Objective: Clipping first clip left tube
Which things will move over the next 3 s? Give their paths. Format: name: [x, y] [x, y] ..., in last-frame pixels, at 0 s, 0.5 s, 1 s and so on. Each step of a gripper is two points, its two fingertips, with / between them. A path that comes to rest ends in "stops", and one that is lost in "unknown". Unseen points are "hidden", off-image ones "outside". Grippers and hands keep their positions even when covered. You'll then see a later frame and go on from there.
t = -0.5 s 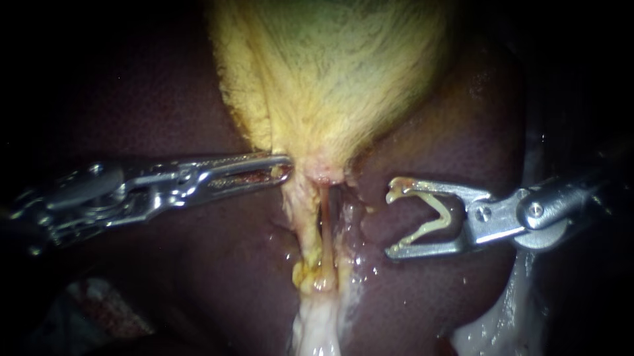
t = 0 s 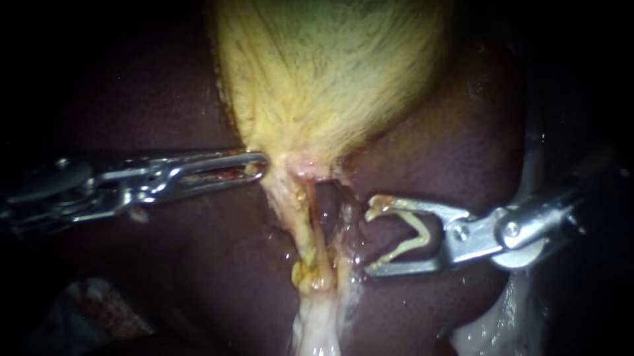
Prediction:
white surgical clip: [401, 236] [351, 255] [313, 267] [318, 257] [303, 259] [285, 271] [281, 269]
yellowish duct: [299, 225] [284, 224] [271, 224] stops
left gripper: [267, 165]/[263, 157] [248, 167]/[244, 159] [232, 170]/[227, 162] [230, 173]/[226, 165] [234, 178]/[229, 169] [238, 179]/[233, 170] [240, 179]/[235, 171]
right gripper: [369, 202]/[366, 272] [324, 223]/[318, 288] [289, 237]/[283, 299] [295, 228]/[288, 287] [285, 231]/[274, 288] [267, 244]/[257, 297] [259, 260]/[255, 281]

